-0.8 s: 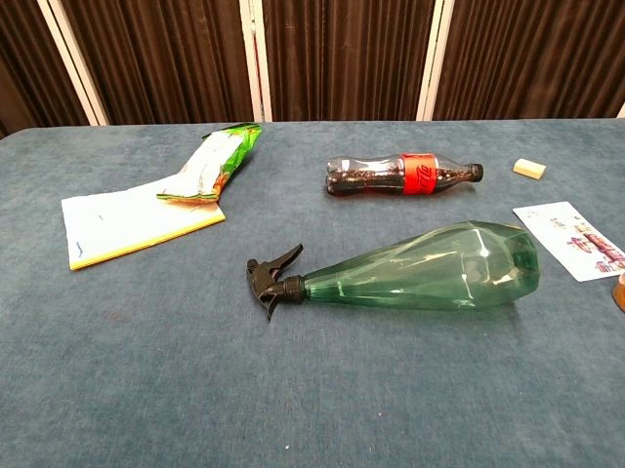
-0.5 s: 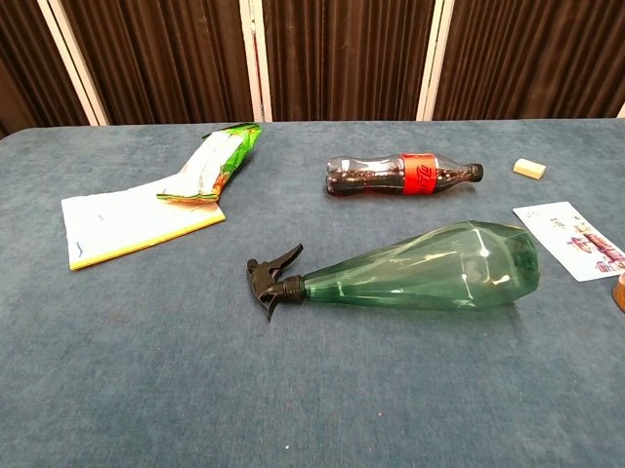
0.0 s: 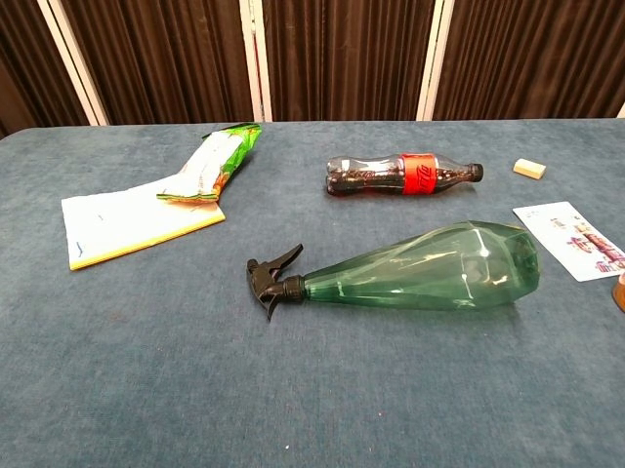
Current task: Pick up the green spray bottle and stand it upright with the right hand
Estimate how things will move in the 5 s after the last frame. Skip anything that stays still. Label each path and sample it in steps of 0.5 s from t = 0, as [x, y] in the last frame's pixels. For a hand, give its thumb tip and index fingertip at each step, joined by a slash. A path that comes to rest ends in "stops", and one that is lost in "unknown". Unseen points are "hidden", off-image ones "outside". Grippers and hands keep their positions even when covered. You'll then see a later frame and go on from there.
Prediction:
green spray bottle: [412, 272] [412, 272] [412, 272] [412, 272] [412, 272] [413, 271] [416, 267] [416, 254] [405, 222] [410, 155] [442, 104]
right robot hand: outside outside [565, 358]/[466, 257] [478, 333]/[379, 244] [421, 326]/[326, 243] [410, 317]/[326, 250] [414, 309]/[340, 254] [416, 294]/[345, 238] [410, 260]/[345, 194] [407, 197]/[369, 105] [422, 142]/[428, 40]

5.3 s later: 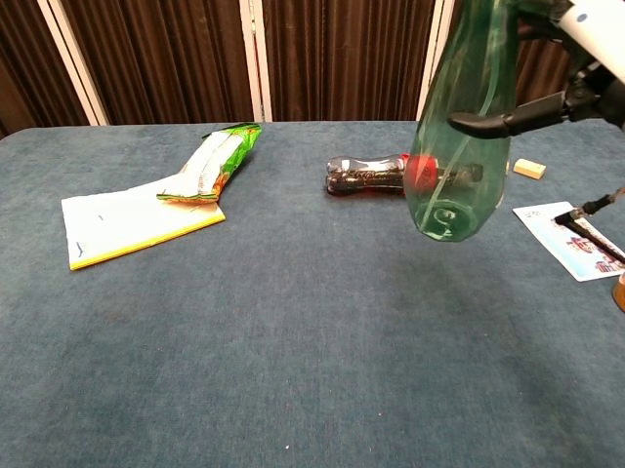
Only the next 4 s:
green spray bottle: [467, 94] [483, 133] [464, 185] [470, 177] [476, 181] [480, 174] [472, 164] [461, 159] [463, 160]
right robot hand: [449, 119]/[481, 36] [467, 167]/[506, 68] [441, 228]/[471, 141] [452, 218]/[477, 132] [462, 227]/[482, 135] [473, 228]/[488, 131] [479, 217]/[484, 110] [488, 200]/[481, 82] [499, 190]/[491, 70]

